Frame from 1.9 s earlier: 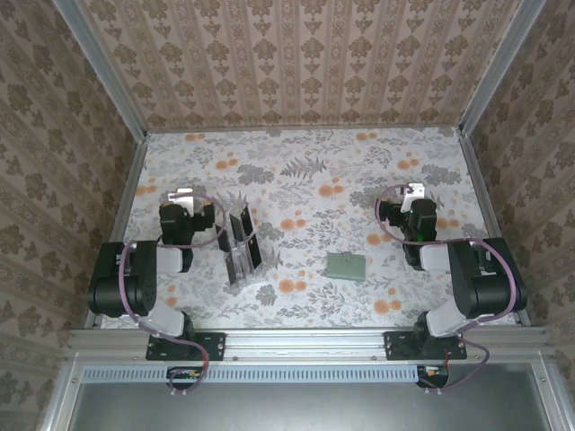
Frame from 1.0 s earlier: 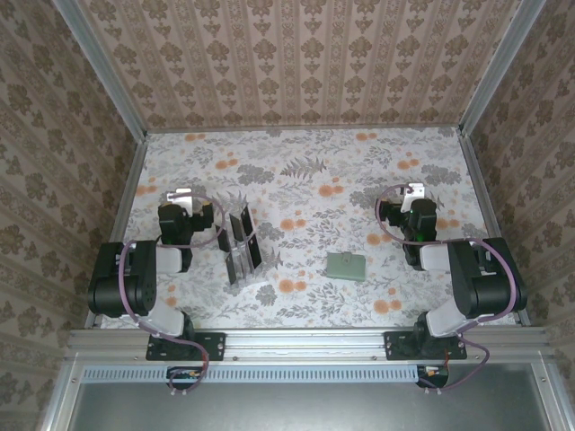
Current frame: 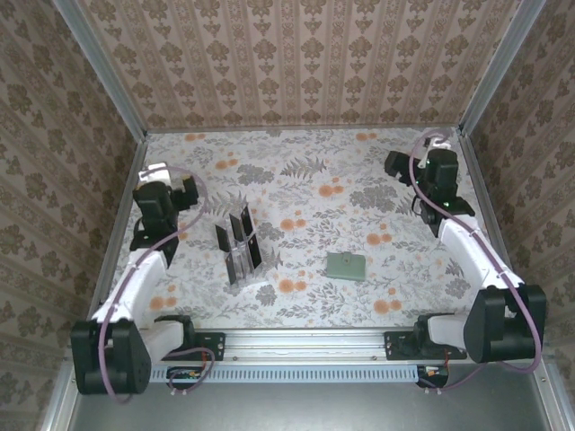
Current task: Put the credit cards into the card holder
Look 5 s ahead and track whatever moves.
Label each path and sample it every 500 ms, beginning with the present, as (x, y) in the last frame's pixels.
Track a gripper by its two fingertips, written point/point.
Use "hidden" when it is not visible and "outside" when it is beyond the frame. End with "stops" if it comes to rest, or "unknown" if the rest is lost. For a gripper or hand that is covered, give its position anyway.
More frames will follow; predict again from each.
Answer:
clear acrylic stand with black cards: (240, 246) (240, 246) (240, 246) (241, 241) (245, 229) (249, 216) (249, 216) (249, 216) (263, 205) (270, 199) (271, 198)
robot's left gripper: (150, 186)/(184, 179) (170, 222)/(203, 212) (179, 229)/(210, 219) (183, 226)/(213, 216) (186, 222)/(216, 212) (190, 219)/(219, 209) (191, 195)/(217, 182) (200, 187)/(223, 173) (217, 189)/(238, 175) (232, 187)/(252, 174) (221, 176)/(241, 161)
robot's right gripper: (393, 155)/(422, 165) (286, 241)/(314, 229) (261, 273)/(291, 256) (254, 274)/(283, 257) (271, 249)/(301, 235) (297, 215)/(327, 206) (269, 240)/(300, 230) (272, 236)/(303, 230) (293, 215)/(324, 214) (319, 198)/(350, 199) (334, 208)/(366, 210)

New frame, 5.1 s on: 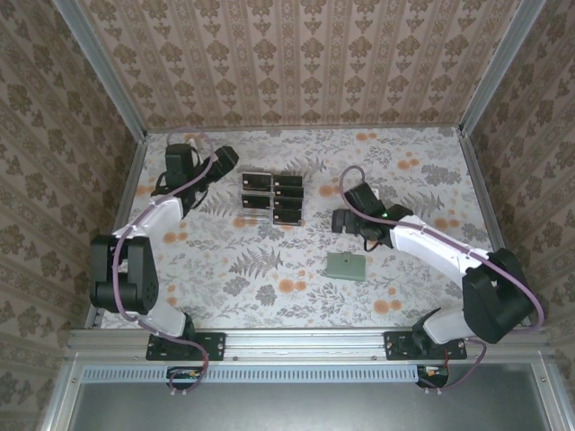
green card holder wallet: (346, 267) (345, 267) (337, 265) (320, 261) (309, 259) (309, 259) (309, 259) (309, 259) (311, 260) (314, 260) (316, 260)
robot's left gripper: (215, 170)/(234, 155) (207, 182)/(228, 167) (208, 196)/(229, 180) (208, 200)/(230, 185) (212, 205)/(234, 190) (215, 205)/(237, 190) (215, 204)/(237, 189) (216, 204)/(238, 189) (217, 205)/(239, 190) (217, 205)/(239, 190) (224, 210)/(246, 196)
robot's right gripper: (341, 220)/(373, 223) (352, 256)/(383, 263) (308, 273)/(338, 277) (305, 251)/(333, 249) (308, 246)/(327, 242) (307, 250)/(324, 246) (309, 252)/(322, 249) (305, 254)/(323, 249) (312, 258)/(325, 255) (319, 258)/(320, 258) (320, 250)/(321, 250)

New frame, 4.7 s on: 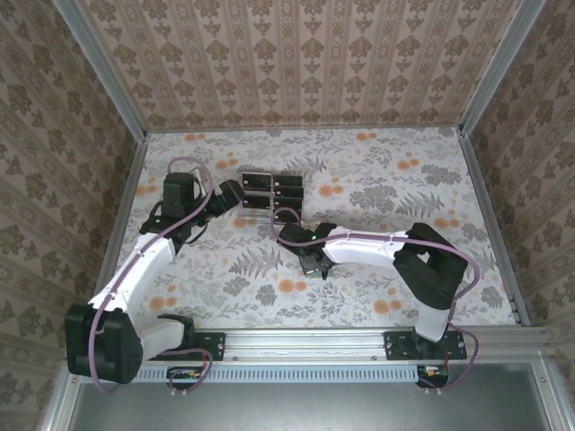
green card holder wallet: (315, 260) (317, 260) (317, 260) (318, 259) (322, 259) (320, 254) (311, 242) (305, 237) (304, 239) (305, 247) (311, 258)
robot's left gripper: (218, 205)/(240, 190) (230, 214)/(252, 201) (232, 213)/(254, 200) (233, 213)/(255, 200) (234, 213)/(256, 200) (247, 218)/(270, 205) (269, 226)/(290, 215) (279, 227)/(295, 217) (291, 218)/(291, 218) (290, 219)/(291, 219) (278, 234)/(294, 227)
robot's right gripper: (320, 258)/(321, 258) (316, 250)/(327, 248) (317, 256)/(330, 253) (318, 254)/(330, 251) (324, 251)/(325, 251) (324, 246)/(325, 246) (313, 232)/(314, 232) (306, 226)/(307, 226) (307, 226)/(307, 226) (327, 226)/(328, 226) (322, 239)/(322, 239)

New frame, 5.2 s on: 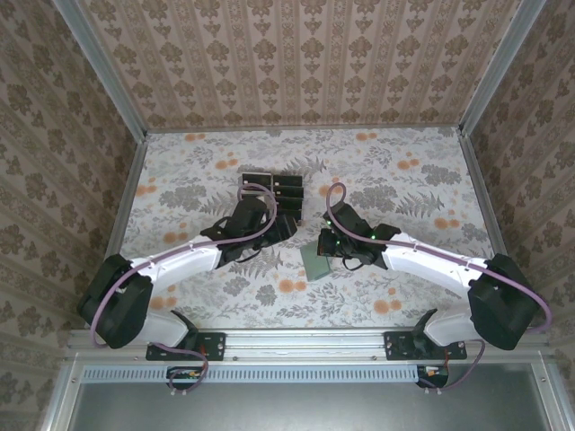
green card holder wallet: (315, 260) (309, 260) (307, 260) (311, 263) (295, 253) (292, 259) (291, 259) (290, 259) (288, 260) stops
robot's left gripper: (276, 233)/(293, 226) (283, 235)/(301, 229) (288, 239)/(305, 233) (291, 247)/(291, 247) (272, 238)/(272, 238) (264, 245)/(268, 243) (245, 239)/(263, 233) (252, 235)/(273, 234) (250, 250)/(266, 251) (244, 256)/(259, 257) (236, 251)/(253, 252)
robot's right gripper: (322, 242)/(322, 243) (318, 239)/(319, 239) (318, 238)/(319, 239) (321, 244)/(322, 244) (324, 244)/(324, 244) (329, 252)/(334, 253) (330, 249)/(339, 251) (301, 245)/(310, 246) (306, 252)/(316, 253) (309, 259)/(318, 260) (296, 255)/(311, 255)

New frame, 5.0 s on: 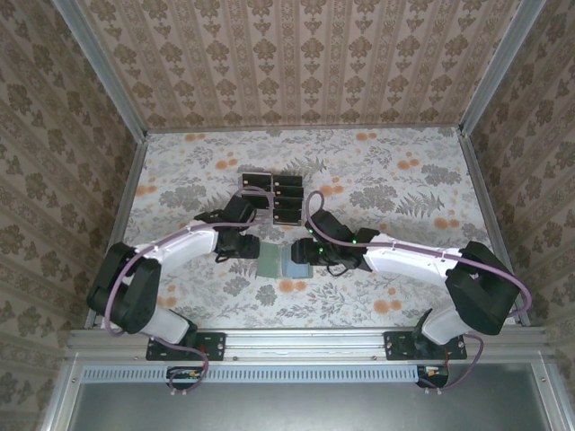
robot's left gripper: (236, 251)/(253, 251) (238, 243)/(256, 242) (242, 256)/(260, 257) (242, 262)/(260, 262) (242, 262)/(259, 262) (243, 263)/(261, 262) (225, 256)/(243, 252) (233, 257)/(253, 255) (244, 254)/(264, 253) (240, 262)/(260, 262) (240, 262)/(260, 262)
robot's right gripper: (295, 254)/(311, 255) (292, 250)/(307, 250) (292, 252)/(307, 253) (292, 254)/(307, 255) (287, 254)/(301, 256) (278, 252)/(292, 255) (261, 252)/(275, 254) (278, 244)/(294, 245) (289, 253)/(305, 254) (290, 256)/(306, 257) (281, 255)/(296, 257)

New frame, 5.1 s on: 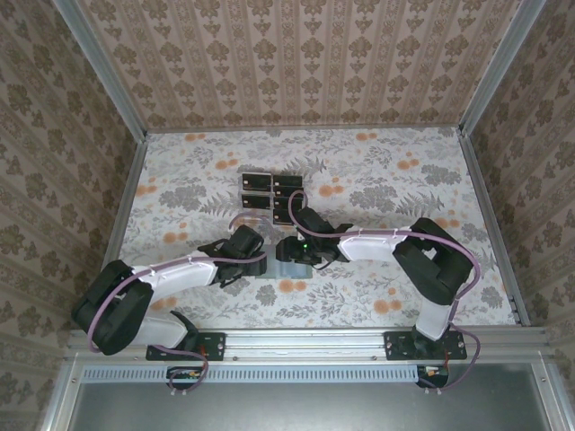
robot's right gripper: (279, 255)/(294, 257) (273, 255)/(287, 258) (271, 256)/(286, 259) (266, 250)/(280, 253) (262, 247)/(276, 251) (271, 246)/(288, 248) (281, 249)/(299, 250) (279, 255)/(297, 256) (270, 255)/(287, 257) (276, 248)/(294, 249) (283, 255)/(302, 255)

